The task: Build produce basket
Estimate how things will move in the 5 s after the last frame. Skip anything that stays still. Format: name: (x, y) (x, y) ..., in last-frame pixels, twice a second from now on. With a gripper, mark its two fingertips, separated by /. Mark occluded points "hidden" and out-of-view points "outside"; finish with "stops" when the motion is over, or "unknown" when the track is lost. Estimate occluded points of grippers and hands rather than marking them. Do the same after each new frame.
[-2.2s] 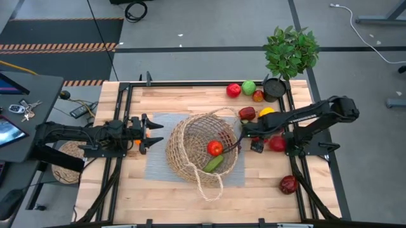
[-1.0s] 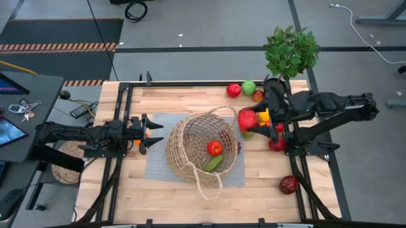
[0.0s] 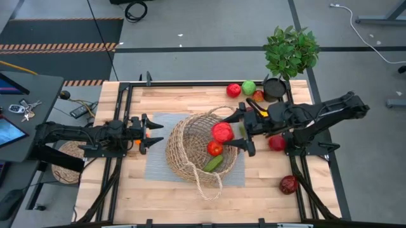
bright red round fruit: (222, 132) (218, 136) (215, 138) (216, 135) (215, 134) (214, 133) (214, 132) (212, 137) (211, 139) (207, 142) (203, 146)
robot's right gripper: (222, 143)/(219, 124) (215, 147)/(212, 128) (215, 150)/(212, 130) (214, 146)/(213, 126) (214, 143)/(213, 124) (216, 139)/(209, 129) (216, 138)/(210, 129) (214, 147)/(208, 132) (212, 149)/(206, 131) (207, 152)/(202, 134) (203, 155)/(197, 140)

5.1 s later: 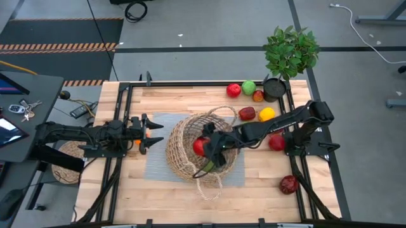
bright red round fruit: (202, 147) (192, 163) (192, 168) stops
green pear: (247, 128) (247, 128) hidden (247, 128) (247, 128) (247, 128) (247, 128) (247, 128) (246, 127) (245, 123) (242, 113)
robot's right gripper: (202, 155)/(198, 139) (203, 157)/(198, 139) (211, 143)/(210, 123) (237, 134)/(239, 116) (241, 133)/(243, 115) (248, 131)/(255, 117) (244, 132)/(254, 123) (241, 133)/(251, 123) (241, 133)/(249, 125) (238, 129)/(246, 121) (233, 120)/(241, 112)

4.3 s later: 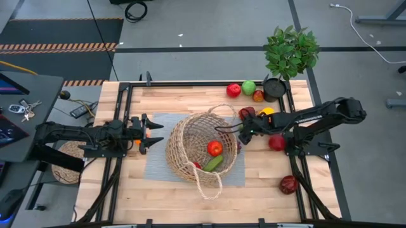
green pear: (246, 127) (243, 117) (241, 107) (238, 98) (230, 103) (224, 110) (220, 121) (216, 125) (217, 120) (219, 118) (212, 126)
robot's right gripper: (240, 132)/(249, 124) (235, 124)/(244, 116) (232, 117)/(240, 107) (233, 103)/(242, 92) (223, 103)/(228, 88) (224, 119)/(223, 101) (218, 134)/(215, 115) (214, 135)/(212, 117) (216, 131)/(214, 115) (219, 127)/(216, 113) (209, 136)/(208, 120)

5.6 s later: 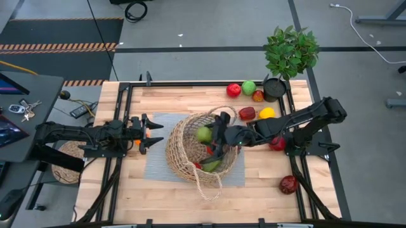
green pear: (204, 134) (203, 137) (201, 143) (203, 151) (201, 157) stops
robot's right gripper: (201, 142)/(205, 126) (198, 141)/(204, 130) (197, 152)/(202, 140) (203, 161)/(205, 147) (204, 155)/(207, 139) (220, 141)/(223, 123) (235, 135)/(240, 119) (241, 128)/(249, 115) (242, 113)/(253, 104) (244, 114)/(255, 105) (241, 117)/(253, 109)

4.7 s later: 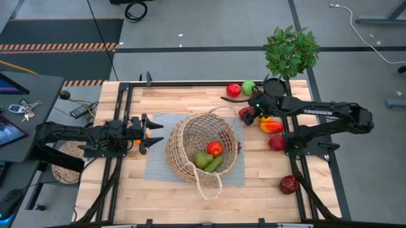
dark red apple with yellow base: (247, 113) (245, 113) (246, 117) (245, 117) (245, 118) (245, 116) (245, 105) (246, 86) (247, 82) (240, 94) (233, 106)
robot's right gripper: (243, 115)/(254, 107) (240, 117)/(252, 109) (240, 119)/(250, 109) (239, 119)/(244, 106) (243, 124)/(247, 111) (244, 124)/(247, 113) (242, 113)/(248, 102) (240, 91)/(248, 80) (245, 86)/(252, 71) (236, 100)/(242, 82) (228, 109)/(237, 92)

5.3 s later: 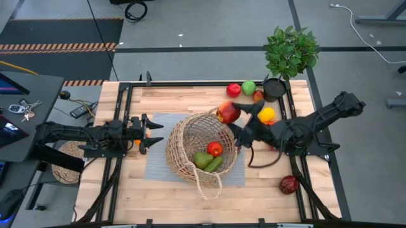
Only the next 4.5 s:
dark red apple with yellow base: (228, 113) (224, 122) (213, 137) (207, 134) (196, 134) (185, 135) (184, 136) stops
robot's right gripper: (224, 120)/(232, 104) (221, 128)/(229, 111) (211, 148)/(212, 129) (205, 143)/(209, 131) (204, 151)/(208, 137) (211, 146)/(216, 129) (246, 141)/(252, 127) (263, 143)/(273, 131) (266, 144)/(276, 133) (270, 147)/(279, 134)

